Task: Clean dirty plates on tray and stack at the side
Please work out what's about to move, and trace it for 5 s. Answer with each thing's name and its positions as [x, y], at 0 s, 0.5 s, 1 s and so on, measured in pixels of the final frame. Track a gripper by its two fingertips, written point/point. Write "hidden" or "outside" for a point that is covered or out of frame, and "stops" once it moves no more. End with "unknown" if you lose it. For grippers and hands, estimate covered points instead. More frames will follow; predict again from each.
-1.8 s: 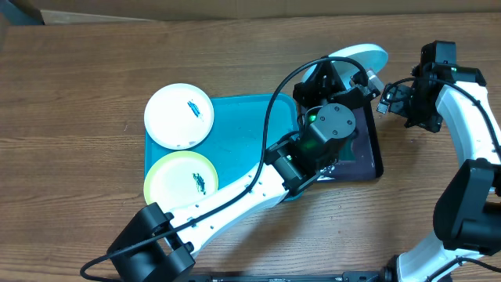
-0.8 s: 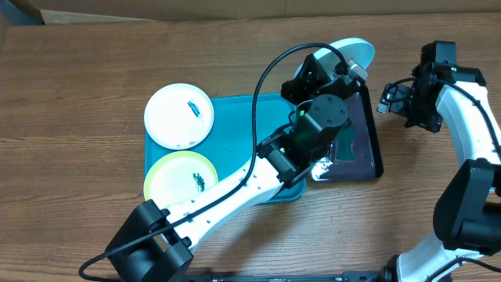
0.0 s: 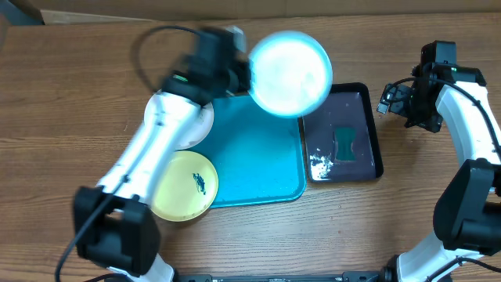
light blue plate: [290, 74] [127, 77] [74, 132] [97, 137] stops
robot's left gripper: [247, 73]/[247, 73] [97, 107]/[98, 106] [54, 161]/[54, 161] [72, 171]/[82, 152] [100, 138]/[103, 133] [195, 148]/[195, 148] [232, 150]/[232, 150] stops
robot's right gripper: [382, 110]/[418, 123] [382, 110]/[418, 123] [382, 110]/[418, 123] [382, 110]/[418, 123] [382, 110]/[418, 123] [375, 106]/[394, 115] [388, 108]/[388, 108] [383, 120]/[383, 120] [375, 127]/[375, 127] [373, 129]/[373, 129] [372, 130]/[372, 130]

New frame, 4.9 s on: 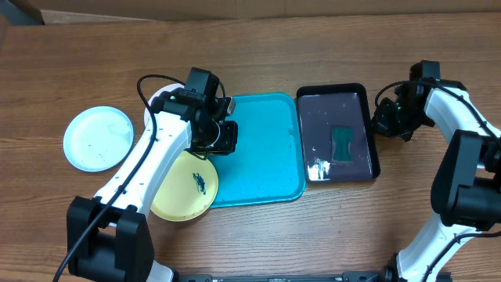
yellow plate: [181, 186] [181, 186] [181, 186] [181, 186] [181, 186] [181, 186] [181, 186] [181, 186] [184, 186] [202, 185] [235, 165]
robot's left gripper: [232, 149]/[233, 149] [231, 148]/[232, 148] [229, 148]/[230, 148] [229, 148]/[230, 148] [225, 148]/[231, 148] [186, 143]/[203, 139] [135, 175]/[149, 165] [139, 203]/[152, 193] [151, 208]/[154, 206] [169, 204]/[169, 204] [209, 167]/[209, 167]
robot's right gripper: [372, 130]/[372, 130] [376, 108]/[379, 110] [374, 100]/[374, 100] [368, 103]/[368, 103] [370, 94]/[386, 104] [342, 101]/[366, 108] [307, 113]/[343, 116] stops

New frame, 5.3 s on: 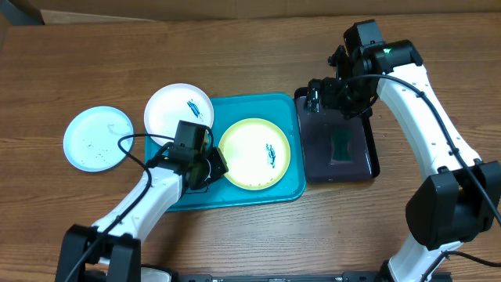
yellow plate: [254, 154] [250, 155] [250, 155] [249, 155] [247, 154] [246, 153] [243, 152] stops
robot's left gripper: [221, 168]/[222, 168] [207, 151]/[223, 146] [208, 159]/[218, 156] [214, 162]/[214, 162] [214, 164]/[214, 164] [209, 163]/[211, 162] [205, 165]/[219, 160] [206, 168]/[219, 162] stops
robot's right gripper: [306, 109]/[342, 113] [306, 109]/[342, 113] [306, 109]/[342, 112] [306, 109]/[342, 113] [306, 109]/[342, 112] [308, 109]/[340, 111] [329, 133]/[361, 134] [331, 147]/[349, 148] [325, 158]/[355, 159] [324, 153]/[353, 155] [323, 143]/[351, 145]

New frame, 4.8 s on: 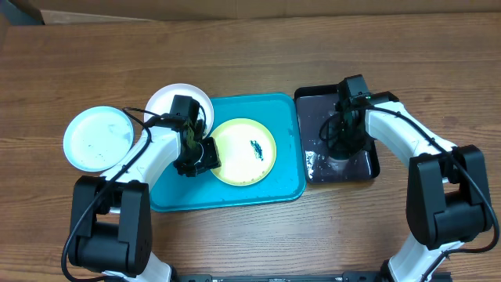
green sponge: [339, 145] [336, 145] [335, 144] [335, 144] [335, 144] [336, 145] [337, 145] [337, 144] [338, 134] [338, 128] [338, 128]
robot's right gripper: [336, 148]/[340, 149] [332, 140]/[340, 141] [330, 136]/[341, 137] [325, 135]/[351, 137] [323, 143]/[341, 144] [325, 143]/[341, 144] [328, 144]/[341, 145] [337, 144]/[337, 144] [336, 127]/[337, 127] stops

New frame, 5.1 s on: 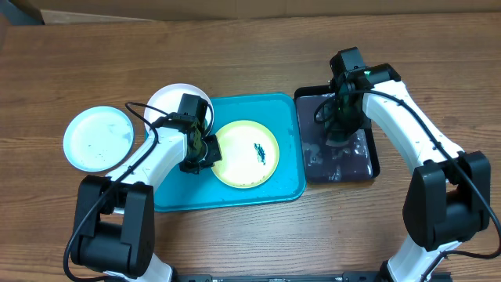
green sponge: [338, 128] [338, 129] [338, 130] [338, 129] [339, 127] [342, 126] [304, 131] [264, 137] [263, 142] [263, 145] [264, 146]
robot's right gripper: [337, 129]/[337, 129] [336, 130]/[336, 130] [336, 131]/[336, 131] [335, 129]/[336, 129] [336, 126]/[337, 126] [340, 130]/[340, 130] [288, 109]/[288, 109] [265, 131]/[265, 131] [265, 129]/[265, 129] [268, 137]/[268, 137] [268, 139]/[269, 139]

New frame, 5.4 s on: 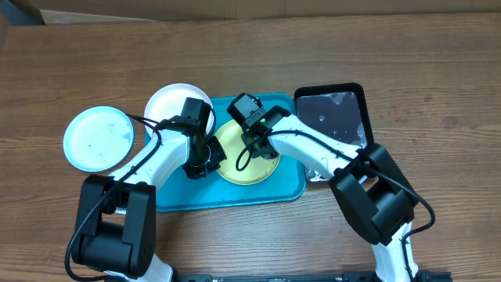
yellow plate: [247, 150] [246, 151] [246, 152] [246, 152] [246, 152] [246, 152] [246, 152] [246, 152] [262, 143] [289, 128] [315, 113]
green sponge: [265, 146] [259, 148] [254, 149] [250, 149] [264, 136] [326, 117] [341, 128] [340, 128] hidden hidden hidden
robot's left gripper: [216, 167]/[216, 167] [216, 167]/[216, 167] [216, 167]/[216, 167] [215, 168]/[215, 168] [215, 168]/[215, 168] [215, 168]/[215, 167] [212, 169]/[217, 166] [210, 170]/[219, 165] [214, 159]/[214, 159] [216, 108]/[216, 108] [269, 102]/[270, 102]
robot's right gripper: [266, 141]/[266, 141] [264, 143]/[265, 143] [258, 148]/[259, 148] [242, 159]/[242, 159] [260, 132]/[260, 132] [326, 120]/[327, 120] [330, 129]/[353, 127] [355, 99]/[390, 106] [405, 99]/[440, 116] stops

